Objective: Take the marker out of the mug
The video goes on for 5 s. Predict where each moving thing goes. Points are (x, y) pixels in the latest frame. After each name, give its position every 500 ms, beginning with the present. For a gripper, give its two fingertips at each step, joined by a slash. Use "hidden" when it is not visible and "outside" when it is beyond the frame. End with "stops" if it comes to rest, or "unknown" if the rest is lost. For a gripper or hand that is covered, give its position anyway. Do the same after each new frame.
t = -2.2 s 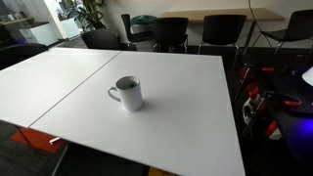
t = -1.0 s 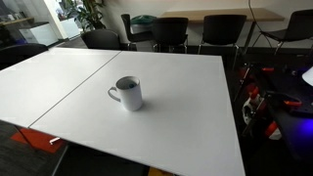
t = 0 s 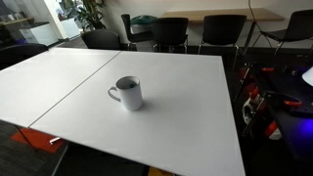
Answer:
gripper: outside (180, 2)/(171, 0) (179, 5)/(169, 4) (163, 23)/(146, 26) (148, 43)/(129, 49) (141, 54)/(122, 60) (140, 65)/(122, 71) (141, 72)/(127, 79) (138, 72)/(126, 77) (135, 77)/(124, 81) (135, 81)/(125, 85)

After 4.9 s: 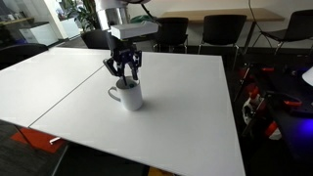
teal and white marker: (131, 95) (131, 95) (130, 95) (130, 95) (129, 90) (128, 79) (133, 67) (142, 56) (151, 45) (153, 48) (155, 54)
gripper: (135, 80)/(125, 85) (135, 83)/(126, 88) (133, 86)/(128, 89) (132, 87)/(128, 89) (132, 82)/(128, 84) (131, 70)/(127, 72) (132, 54)/(127, 55) (142, 34)/(137, 35) (153, 35)/(149, 36) (160, 42)/(156, 43) (155, 50)/(152, 51)

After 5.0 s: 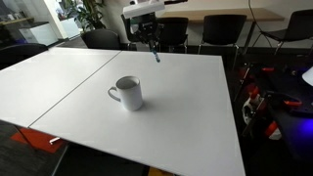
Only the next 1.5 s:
teal and white marker: (155, 54) (153, 57) (153, 81) (153, 81)
gripper: (155, 50)/(152, 51) (153, 53)/(149, 54) (154, 53)/(141, 55) (153, 49)/(135, 52)

